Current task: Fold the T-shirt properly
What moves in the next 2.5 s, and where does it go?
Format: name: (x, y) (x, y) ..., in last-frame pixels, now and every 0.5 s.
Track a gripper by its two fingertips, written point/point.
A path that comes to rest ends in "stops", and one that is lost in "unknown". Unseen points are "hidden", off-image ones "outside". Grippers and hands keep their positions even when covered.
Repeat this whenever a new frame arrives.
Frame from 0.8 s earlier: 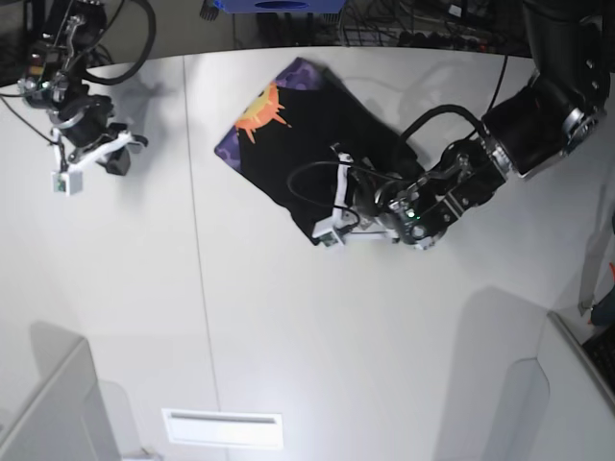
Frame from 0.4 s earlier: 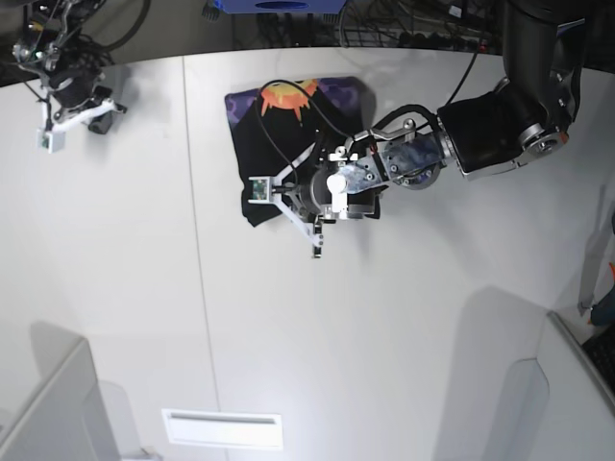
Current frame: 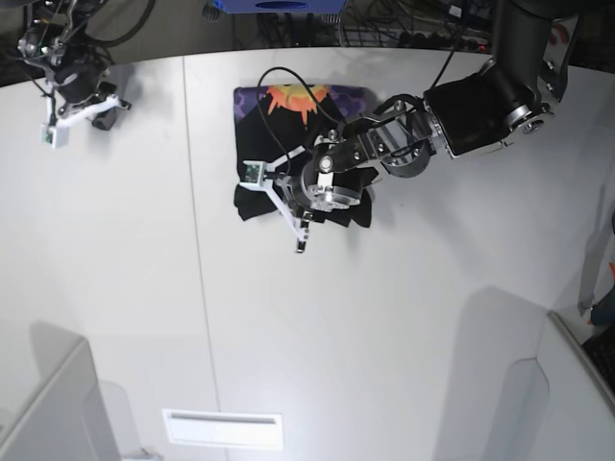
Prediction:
robot's left gripper: (295, 195)/(297, 187) (294, 198)/(297, 188) (269, 270)/(274, 226) (435, 242)/(434, 242) (450, 8)/(450, 8) outside
robot's right gripper: (103, 132)/(103, 132) (104, 133)/(104, 133) (104, 134)/(104, 134) (83, 91)/(83, 91) outside outside

